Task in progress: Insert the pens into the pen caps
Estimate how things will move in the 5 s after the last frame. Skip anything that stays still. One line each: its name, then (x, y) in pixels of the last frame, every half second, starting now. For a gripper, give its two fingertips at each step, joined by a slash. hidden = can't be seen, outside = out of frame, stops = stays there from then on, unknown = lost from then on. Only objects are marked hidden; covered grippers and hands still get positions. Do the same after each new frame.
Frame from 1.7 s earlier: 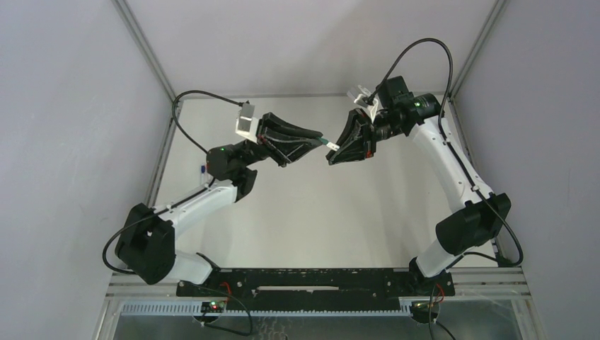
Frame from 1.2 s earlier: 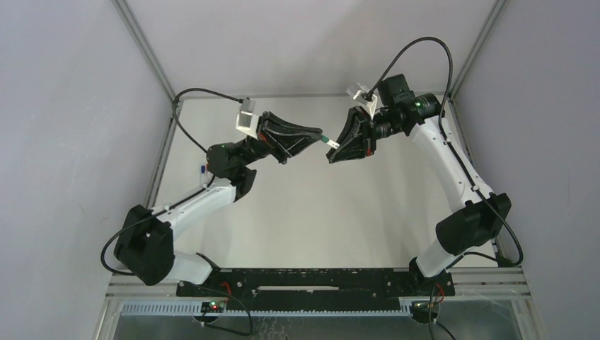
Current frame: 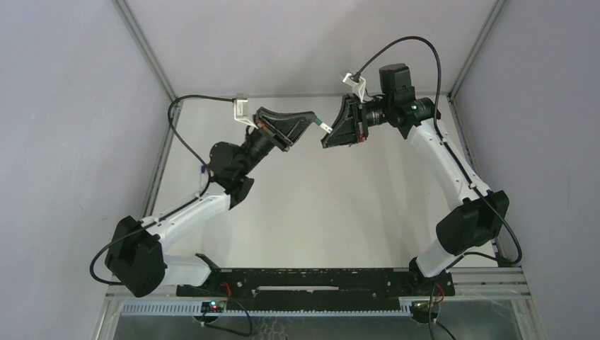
white pen with green cap: (331, 131) (331, 130) (329, 129) (328, 128) (328, 126) (324, 111) (327, 95) (331, 90) (330, 93) (328, 94) (322, 98)
robot's left gripper: (314, 116)/(314, 116) (313, 114)/(313, 115) (312, 112)/(312, 112) (311, 111)/(312, 111) (311, 111)/(312, 111) (307, 98)/(307, 98) (312, 75)/(313, 75) (320, 79)/(320, 79) (323, 82)/(323, 83) (323, 85)/(324, 85) (323, 96)/(328, 102)
robot's right gripper: (322, 145)/(321, 143) (321, 144)/(320, 142) (319, 141)/(319, 140) (319, 141)/(318, 140) (318, 141)/(317, 140) (312, 126)/(312, 125) (314, 101)/(313, 99) (317, 102)/(316, 100) (315, 106)/(314, 103) (315, 111)/(314, 109) (306, 115)/(305, 113)

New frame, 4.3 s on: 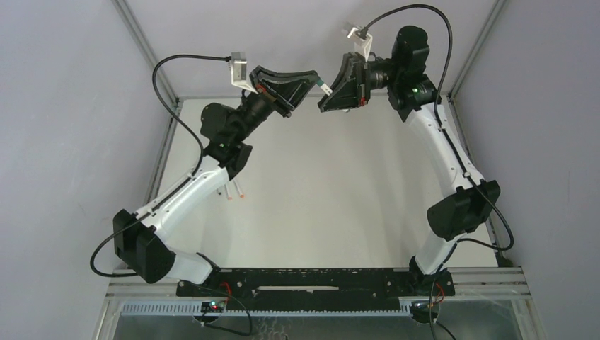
white pen with green cap: (330, 93) (324, 97) (318, 100) (312, 104) (312, 114) (312, 124) (311, 131) (298, 145) (258, 178) (244, 185) (242, 184)
robot's left gripper: (324, 84)/(325, 85) (326, 95)/(329, 99) (322, 117)/(327, 126) (310, 139)/(315, 147) (291, 126)/(297, 139) (303, 120)/(305, 126) (308, 120)/(308, 120) (295, 135)/(295, 135) (254, 172)/(254, 172) (239, 176)/(242, 175) (235, 171)/(239, 169)
robot's right gripper: (317, 109)/(316, 107) (308, 115)/(307, 113) (302, 116)/(301, 114) (301, 119)/(300, 117) (305, 138)/(304, 136) (304, 145)/(303, 143) (304, 146)/(302, 143) (315, 156)/(315, 150) (335, 175)/(338, 165) stops

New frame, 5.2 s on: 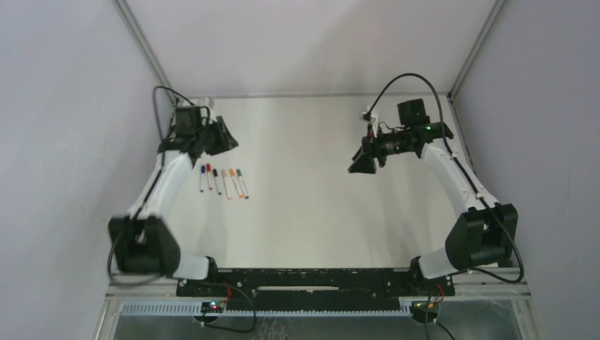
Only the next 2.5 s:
robot's left gripper: (229, 146)/(237, 144) (212, 109)/(232, 105) (228, 87)/(238, 83) (225, 89)/(238, 84) (180, 108)/(210, 100) (181, 111)/(212, 104)
robot's right gripper: (348, 169)/(353, 159) (408, 123)/(432, 108) (436, 120)/(470, 113) (443, 112)/(472, 116) (441, 111)/(471, 115) (449, 95)/(479, 100)

